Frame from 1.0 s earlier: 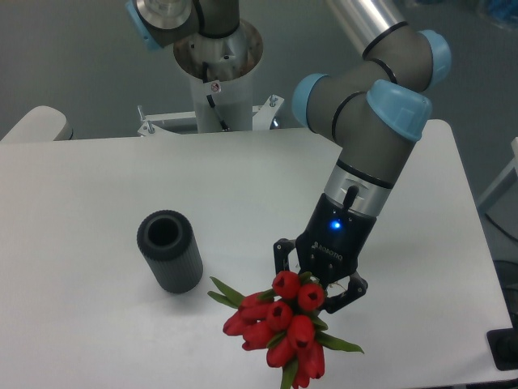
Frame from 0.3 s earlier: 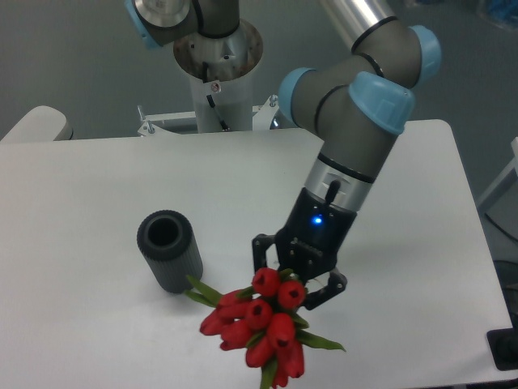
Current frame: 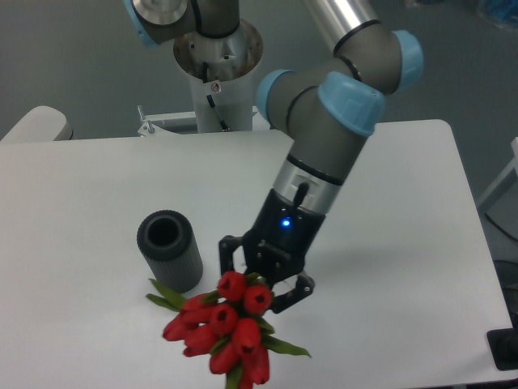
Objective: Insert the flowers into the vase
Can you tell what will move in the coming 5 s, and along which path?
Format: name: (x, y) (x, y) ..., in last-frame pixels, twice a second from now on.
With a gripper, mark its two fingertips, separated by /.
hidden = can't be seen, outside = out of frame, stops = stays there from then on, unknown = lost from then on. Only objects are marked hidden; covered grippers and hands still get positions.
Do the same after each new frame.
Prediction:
red tulip bouquet: (229, 325) (172, 306) (134, 249) (114, 231) (93, 212) (82, 208) (86, 215) (94, 220) (109, 218) (130, 223) (127, 222)
gripper: (239, 326)/(225, 318) (182, 314)/(168, 304) (145, 263)/(132, 251) (108, 233)/(99, 221) (98, 226)/(91, 216) (92, 231)/(85, 222) (96, 234)/(90, 225) (102, 242)/(96, 233) (115, 239)/(109, 230) (132, 242)/(126, 233) (124, 238)/(118, 229)

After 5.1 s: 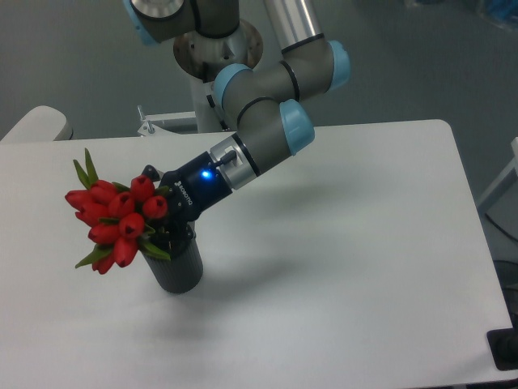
red tulip bouquet: (126, 222) (130, 222) (138, 223) (144, 225) (146, 228) (152, 229) stops
gripper: (124, 238)/(118, 229) (130, 243)/(124, 233) (141, 246)/(129, 226) (159, 255)/(132, 211) (174, 255)/(146, 211) (181, 253)/(151, 210) (191, 248)/(161, 207) (201, 247)/(170, 207) (256, 241)/(217, 205) (340, 247)/(294, 222) (420, 247)/(368, 229)

